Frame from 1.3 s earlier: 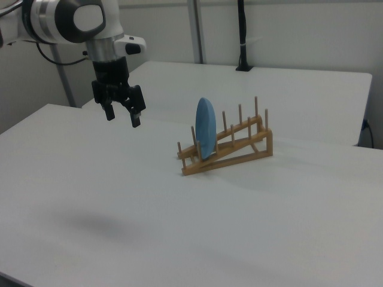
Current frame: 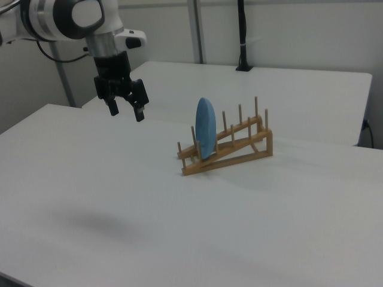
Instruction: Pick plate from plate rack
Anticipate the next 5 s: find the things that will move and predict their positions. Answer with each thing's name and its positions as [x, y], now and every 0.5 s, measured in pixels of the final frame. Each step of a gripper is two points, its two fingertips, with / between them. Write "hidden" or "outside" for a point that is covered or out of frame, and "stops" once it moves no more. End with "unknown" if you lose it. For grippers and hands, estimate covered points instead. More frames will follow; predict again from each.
blue plate: [206, 128] [206, 128] [206, 128] [206, 128] [206, 128] [207, 124] [208, 116] [210, 107] [205, 85] [173, 106] [137, 134]
gripper: [141, 120]/[117, 115] [164, 103]/[141, 99] [189, 92]/[169, 89] [204, 101]/[190, 101] [210, 114]/[201, 115] [215, 120]/[208, 121] [214, 119]/[212, 119] [220, 108]/[219, 109] [217, 83]/[216, 83] [199, 94]/[198, 94] [161, 127]/[160, 127]

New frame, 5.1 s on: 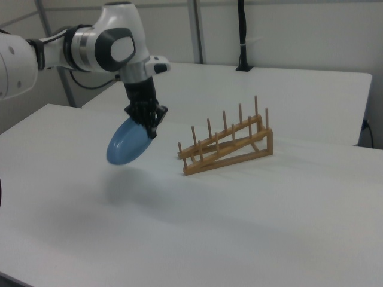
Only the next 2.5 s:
blue plate: [129, 140] [120, 168] [110, 196] [108, 205] stops
gripper: [155, 137]/[153, 137] [145, 171]/[143, 171] [141, 195]/[139, 195] [145, 202]/[139, 202] [170, 173]/[142, 176] [157, 137]/[133, 137]

